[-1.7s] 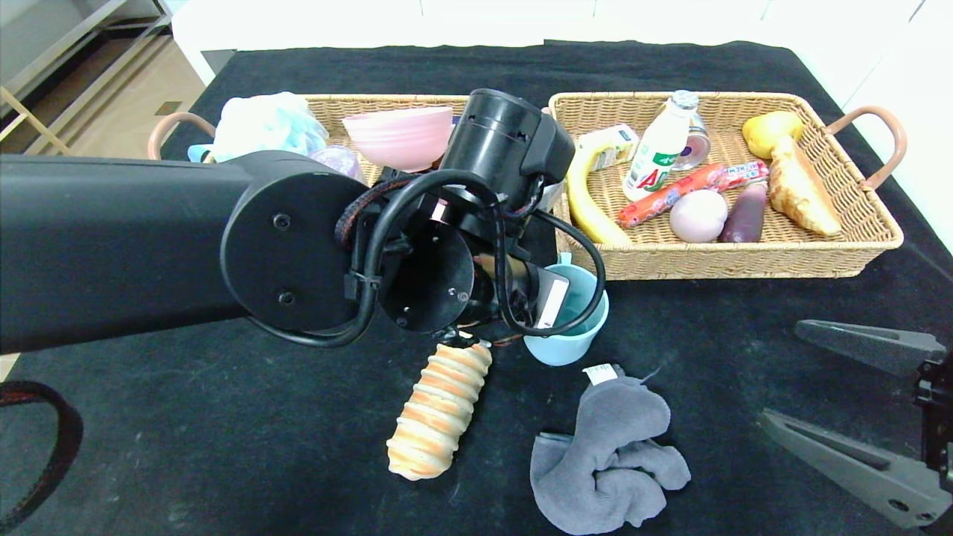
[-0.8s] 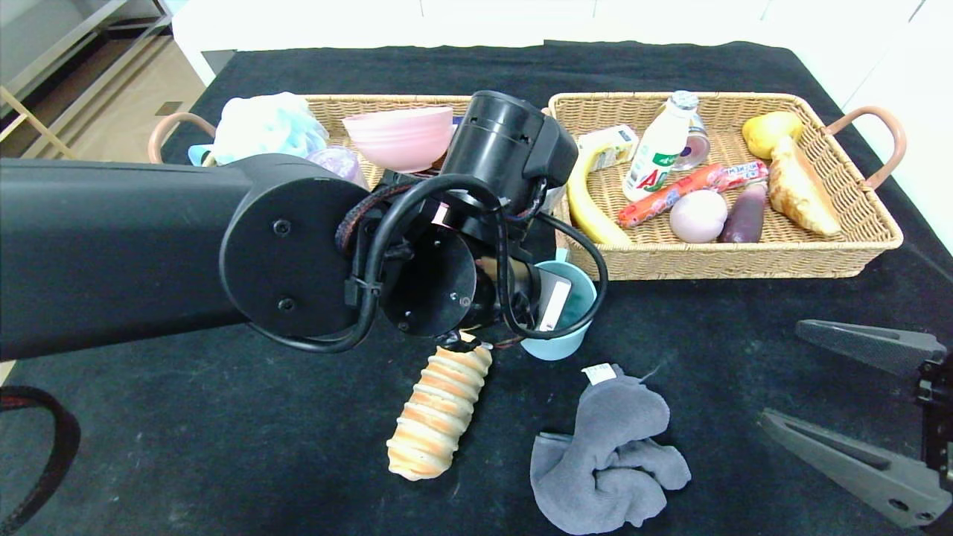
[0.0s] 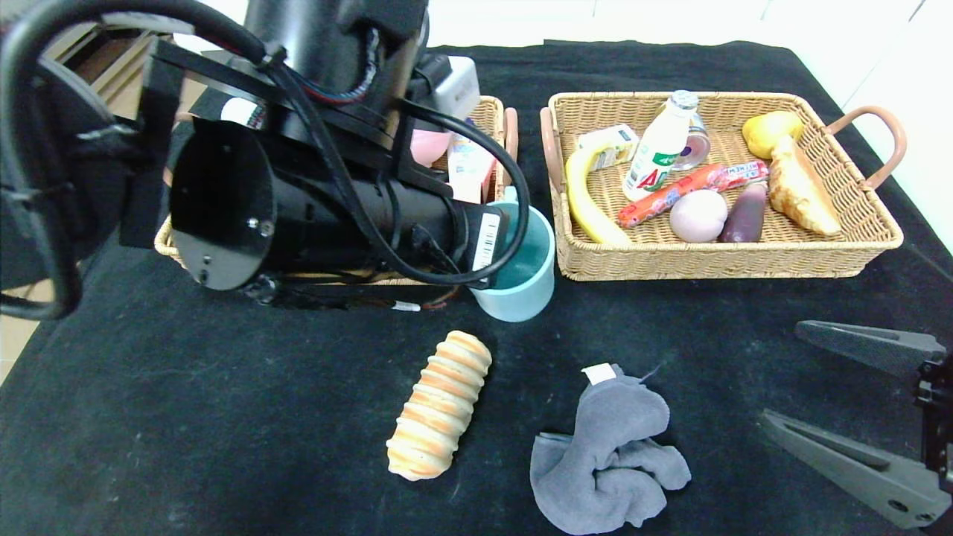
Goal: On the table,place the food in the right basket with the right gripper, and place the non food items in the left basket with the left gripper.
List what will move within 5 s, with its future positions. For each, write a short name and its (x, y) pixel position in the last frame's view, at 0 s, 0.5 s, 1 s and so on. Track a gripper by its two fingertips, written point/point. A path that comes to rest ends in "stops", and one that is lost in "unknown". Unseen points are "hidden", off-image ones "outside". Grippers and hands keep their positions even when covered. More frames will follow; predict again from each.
light blue mug: (512, 262) (407, 224) (302, 186) (265, 156) (228, 125) (229, 118) (257, 127) (284, 136) (297, 140) (304, 141) (310, 143)
robot's left gripper: (481, 238)/(491, 241) (380, 199)/(391, 200) (264, 175)/(275, 176) (181, 158)/(193, 158) (153, 116)/(164, 116) (201, 88)/(211, 87) (230, 103)/(239, 102) (217, 114)/(259, 112) (187, 126)/(260, 123) (171, 152)/(260, 150) (248, 212)/(338, 226)
robot's right gripper: (773, 429)/(798, 338) (771, 430)/(797, 339) (766, 433)/(792, 342) (764, 434)/(791, 344) (761, 434)/(788, 344) stops

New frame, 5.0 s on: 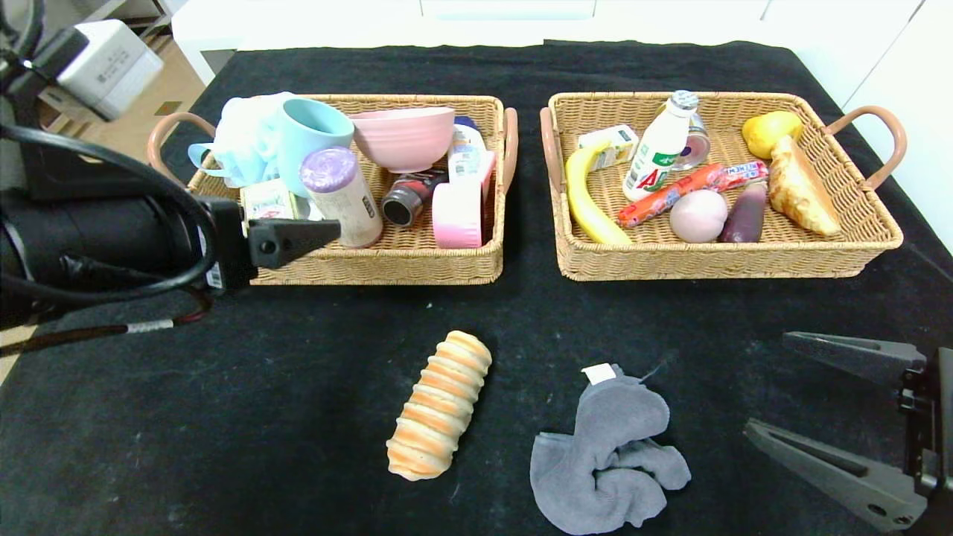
striped bread roll: (439, 405) (439, 405) (439, 405) (439, 405) (439, 405) (440, 405) (441, 405) (443, 401) (481, 347) (563, 296) (652, 310)
robot's left gripper: (248, 212)/(338, 226) (318, 267)/(405, 295) (378, 321)/(461, 359) (404, 356)/(483, 398) (414, 370)/(490, 413) (436, 385)/(472, 406) (448, 392)/(461, 400) (449, 389)/(461, 397) (490, 334)/(504, 341) (572, 281)/(588, 286) (661, 297)/(679, 303)
robot's right gripper: (758, 438)/(785, 349) (758, 437)/(785, 348) (756, 434)/(786, 347) (753, 436)/(783, 349) (755, 435)/(786, 348) (756, 436)/(786, 348) (757, 438)/(787, 350) (766, 435)/(795, 345) (809, 439)/(832, 341) (836, 414)/(862, 319) (900, 406)/(918, 302)

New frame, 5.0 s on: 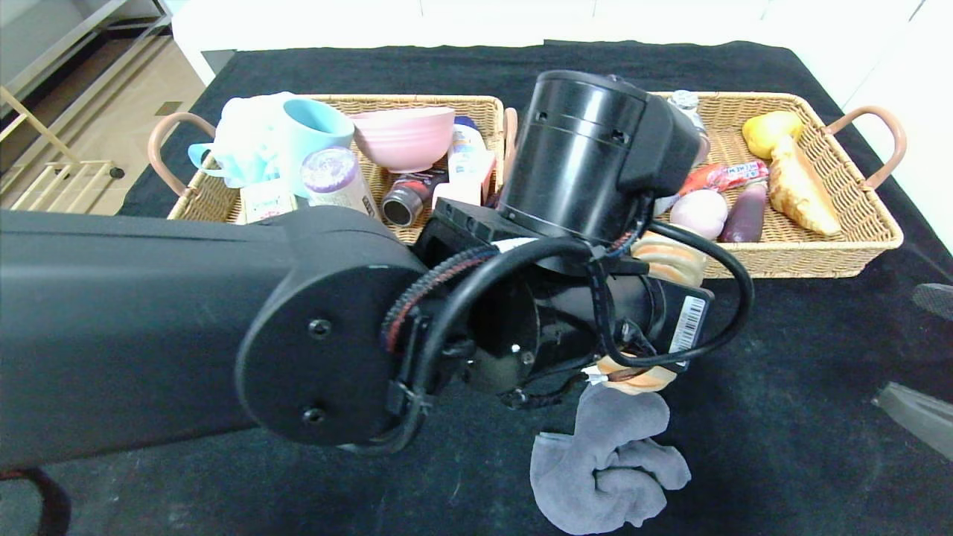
striped bread roll: (652, 310) (677, 323) (684, 336) (667, 342) (651, 342) stops
robot's left gripper: (661, 297)/(679, 303) (691, 308)/(708, 313) (685, 318)/(717, 330) (662, 311)/(740, 339) (652, 308)/(747, 342) (619, 318)/(720, 359) (566, 347)/(667, 401) (543, 393)/(635, 464) (545, 399)/(633, 469) (546, 409)/(630, 476) (563, 424)/(610, 462)
robot's right gripper: (900, 406)/(918, 302) (938, 397)/(952, 289) (934, 404)/(948, 295) (925, 407)/(940, 298) (924, 408)/(939, 299) (918, 409)/(934, 302) (896, 416)/(915, 311) (882, 419)/(903, 316) (881, 419)/(903, 316) (882, 417)/(904, 314) (919, 490)/(890, 337)

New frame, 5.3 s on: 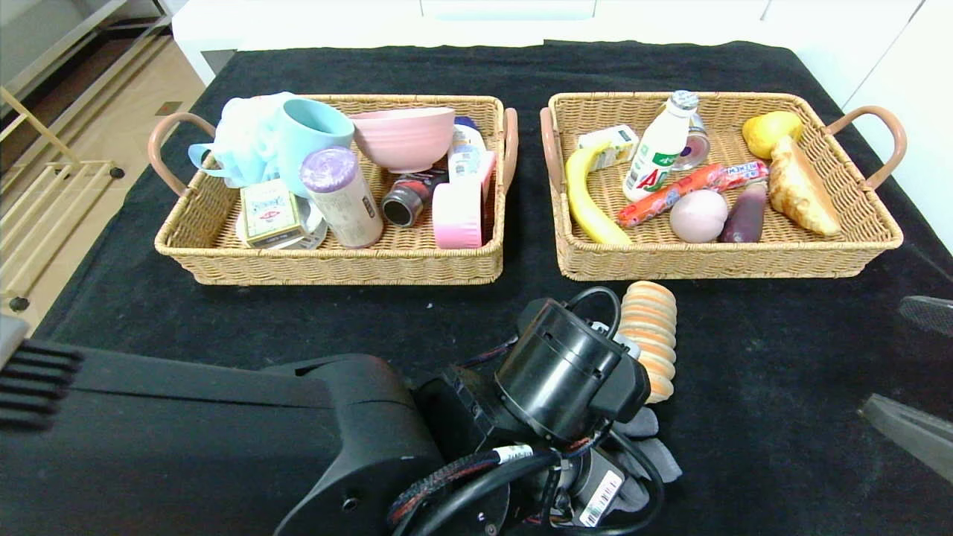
striped bread roll: (645, 342) (644, 342) (639, 338) (625, 331) stops
gray cloth: (606, 453) (604, 451) (600, 438) (584, 402) (550, 352) (504, 259) (461, 178) (433, 145) (422, 141) (412, 139) (408, 167)
robot's left gripper: (581, 439)/(590, 446) (581, 440)/(590, 448) (581, 422)/(590, 430) (567, 403)/(578, 411) (532, 344)/(542, 350) (482, 242)/(492, 245) (438, 160)/(448, 161) (414, 140)/(424, 141) (404, 122)/(414, 123) (391, 123)/(421, 126) (375, 128)/(439, 134)
robot's right gripper: (883, 416)/(905, 314) (882, 417)/(904, 315) (879, 420)/(901, 317) (867, 425)/(890, 324) (861, 426)/(885, 325) (860, 427)/(884, 326) (859, 428)/(883, 327) (859, 429)/(883, 327) (855, 429)/(879, 329) stops

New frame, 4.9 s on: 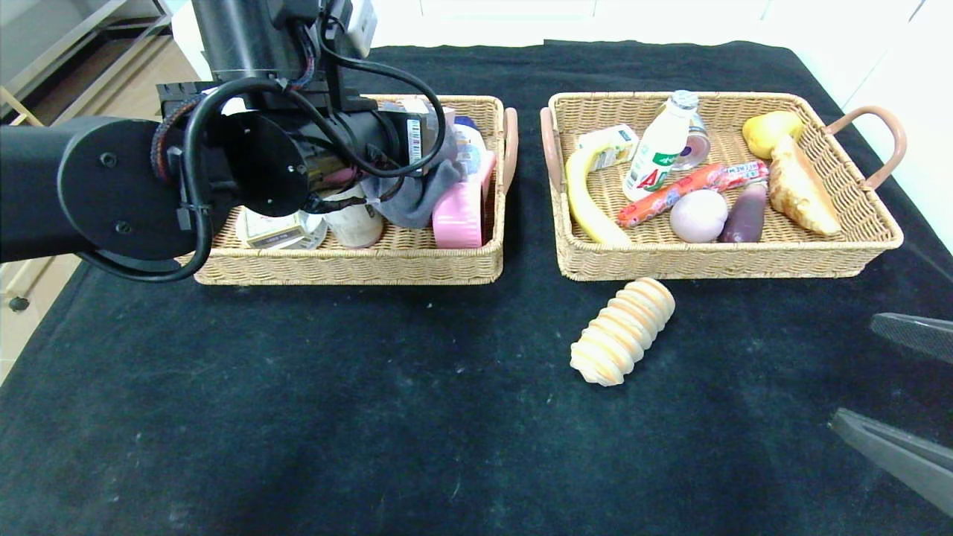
robot's left gripper: (378, 128)/(436, 133) (370, 130)/(446, 137) (394, 195)/(481, 222) (394, 310)/(471, 383) (361, 365)/(427, 465) (314, 349)/(385, 443) (307, 344)/(379, 432) stops
robot's right gripper: (848, 430)/(874, 331) (848, 430)/(874, 331) (846, 434)/(872, 334) (835, 434)/(862, 336) (817, 441)/(845, 345) (771, 419)/(810, 337) (687, 349)/(775, 312) (621, 313)/(715, 321) (598, 309)/(685, 331) (594, 299)/(676, 329) (586, 307)/(666, 337)

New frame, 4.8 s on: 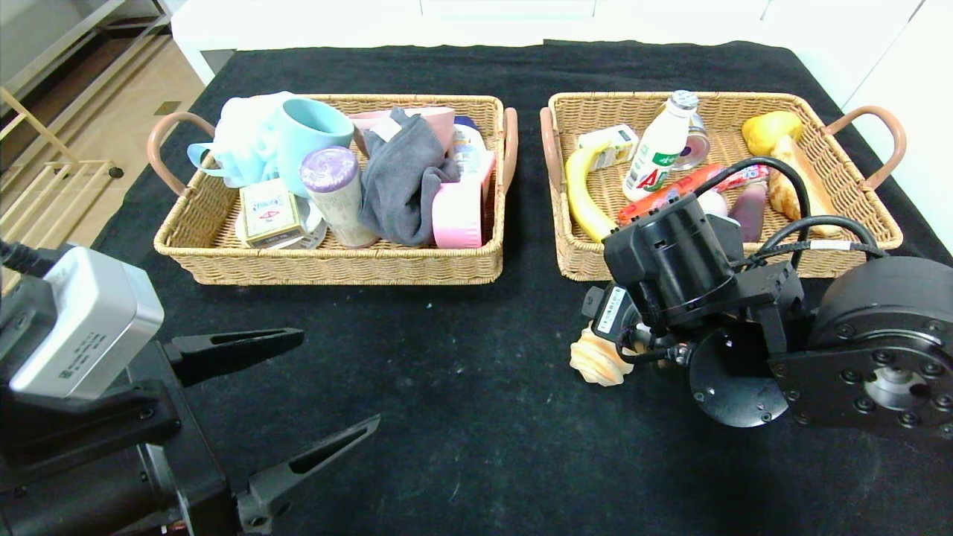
striped bread roll: (622, 331) (622, 332) (621, 333) (622, 334) (639, 340) (664, 347) (720, 342) (755, 297) (760, 242) (755, 199) (750, 172)
robot's right gripper: (587, 304)/(667, 335) (591, 313)/(658, 339) (609, 330)/(631, 338) (610, 335)/(628, 341) (614, 335)/(630, 341) (661, 345)/(680, 349) (711, 340)/(731, 339) (730, 283)/(749, 281) (744, 233)/(760, 233) (745, 182)/(760, 183) (730, 169)/(745, 170)

